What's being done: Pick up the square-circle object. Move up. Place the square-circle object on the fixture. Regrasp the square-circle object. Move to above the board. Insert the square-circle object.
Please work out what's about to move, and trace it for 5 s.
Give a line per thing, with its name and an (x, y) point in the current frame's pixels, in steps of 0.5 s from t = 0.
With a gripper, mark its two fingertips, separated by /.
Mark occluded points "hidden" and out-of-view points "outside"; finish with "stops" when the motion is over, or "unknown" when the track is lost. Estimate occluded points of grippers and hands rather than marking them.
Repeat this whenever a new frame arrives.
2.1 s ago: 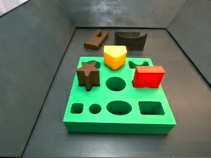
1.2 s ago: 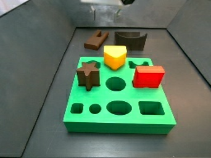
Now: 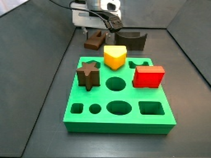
brown square-circle peg: (96, 40) (96, 40) (96, 38) (96, 36) (96, 27) (95, 15) (96, 7) (102, 13) (113, 22) (126, 12) (133, 1)
gripper: (106, 42)/(89, 41) (101, 42)/(94, 41) (102, 42)/(94, 41) (102, 38)/(95, 37) (103, 29)/(95, 28) (103, 18)/(95, 18) (103, 6)/(94, 5) (108, 12)/(98, 12) (118, 23)/(109, 24) (130, 13)/(121, 14) (140, 4)/(129, 5)

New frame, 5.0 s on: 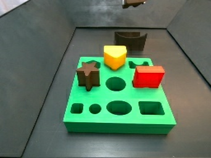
brown square-circle peg: (133, 1) (133, 3) (132, 13) (132, 29) (132, 36) stops
gripper: (140, 4)/(129, 5) (140, 4)/(129, 5) (137, 18)/(127, 18) (136, 34)/(127, 34) (136, 37)/(127, 37) (143, 33)/(123, 32) (147, 17)/(125, 16) (140, 13)/(117, 12) (127, 13)/(104, 11) (115, 26)/(93, 24) (112, 36)/(93, 30)

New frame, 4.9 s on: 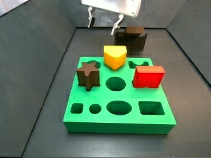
gripper: (113, 36)/(93, 30) (110, 38)/(96, 28) (108, 39)/(99, 26) (106, 39)/(104, 23) (107, 39)/(107, 22) (116, 39)/(116, 22) (124, 39)/(123, 22) (130, 40)/(129, 22) (135, 40)/(134, 23) stops

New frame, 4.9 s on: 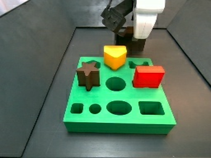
brown square-circle peg: (132, 37) (132, 37) (132, 37) (132, 37) (132, 30) (132, 24) (128, 12) (127, 5) (120, 0) (106, 1) (100, 2)
gripper: (135, 40)/(134, 23) (135, 40)/(134, 23) (135, 40)/(134, 23) (135, 40)/(134, 23) (135, 40)/(134, 23) (134, 26)/(133, 19) (131, 10)/(130, 3) outside outside outside outside

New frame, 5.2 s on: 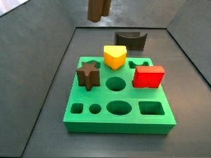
brown square-circle peg: (100, 2) (103, 3) (105, 8) (107, 15) (107, 24) (103, 37) (95, 54) (83, 75) (79, 77) (74, 79) (72, 80)
gripper: outside outside outside outside outside (115, 17)/(103, 12) (100, 47)/(97, 37) (86, 72)/(86, 58) (93, 73)/(92, 60) (74, 81)/(78, 66) (69, 81)/(73, 66)

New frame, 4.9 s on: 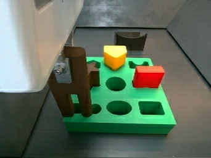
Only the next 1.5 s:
brown square-circle peg: (71, 80) (76, 79) (79, 82) (78, 86)
gripper: (67, 82)/(72, 67) (81, 78)/(84, 64) (77, 85)/(80, 72) (79, 95)/(82, 82)

